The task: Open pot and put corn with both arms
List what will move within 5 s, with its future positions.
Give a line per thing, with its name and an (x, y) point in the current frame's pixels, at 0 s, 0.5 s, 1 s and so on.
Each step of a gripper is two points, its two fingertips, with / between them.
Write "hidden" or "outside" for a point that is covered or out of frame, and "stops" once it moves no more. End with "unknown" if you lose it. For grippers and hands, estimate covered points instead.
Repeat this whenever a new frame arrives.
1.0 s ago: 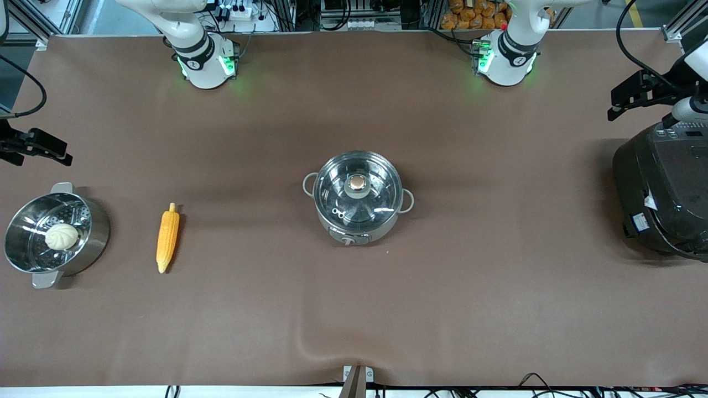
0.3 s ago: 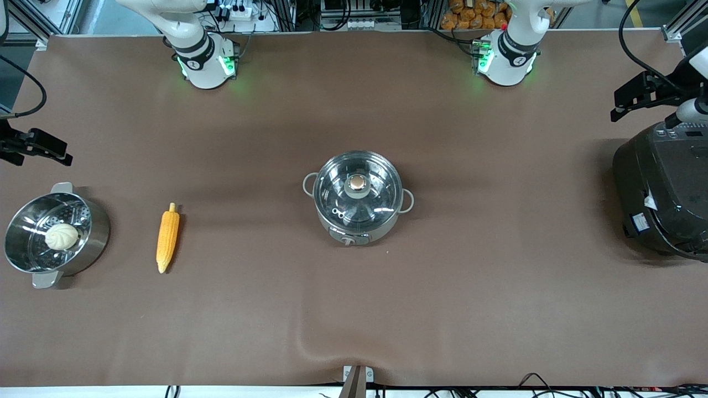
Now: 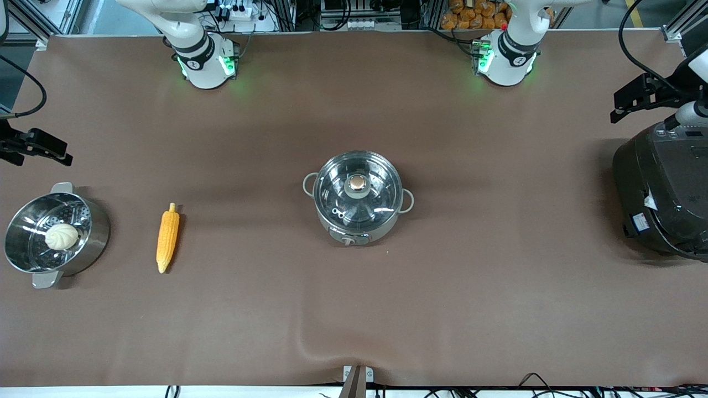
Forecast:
yellow corn cob: (167, 238) (167, 238) (167, 238) (167, 238) (167, 238) (169, 237) (179, 236) (188, 235) (205, 232) (258, 218) (312, 204)
glass pot lid with knob: (357, 189) (357, 189) (357, 189) (357, 189) (357, 189) (357, 189) (357, 189) (357, 189) (366, 191) (414, 204) (463, 217)
robot's left gripper: (614, 120)/(664, 125) (609, 128)/(657, 134) (569, 146)/(614, 150) (474, 183)/(515, 181) (383, 190)/(420, 186) (344, 188)/(378, 183) (340, 184)/(372, 180) (347, 185)/(364, 182) (347, 182)/(365, 178) (388, 199)/(406, 192) (491, 230)/(508, 221)
robot's right gripper: (24, 161)/(69, 162) (30, 165)/(74, 165) (79, 193)/(117, 191) (125, 210)/(157, 209) (146, 216)/(175, 215) (153, 230)/(181, 229) (161, 241)/(174, 240) (159, 238)/(171, 237) (202, 232)/(214, 232) (249, 215)/(261, 216) (306, 186)/(318, 187)

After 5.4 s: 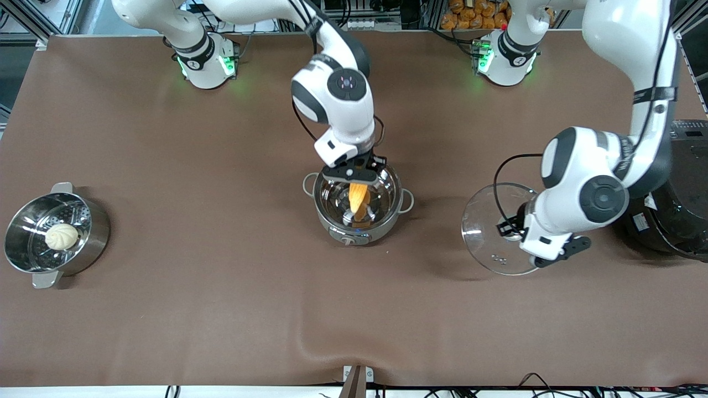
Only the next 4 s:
robot's left gripper: (503, 228)/(520, 221) (495, 221)/(510, 214) (495, 225)/(509, 219) (486, 227)/(512, 216) (505, 222)/(536, 212) (567, 180)/(607, 176) (595, 137)/(643, 137) (609, 118)/(660, 122) (610, 114)/(662, 118)
robot's right gripper: (355, 177)/(367, 178) (352, 191)/(366, 194) (343, 189)/(374, 195) (283, 203)/(317, 212) (176, 227)/(214, 230) (84, 219)/(125, 215) (27, 190)/(72, 187) (29, 156)/(74, 158) (30, 147)/(74, 149)

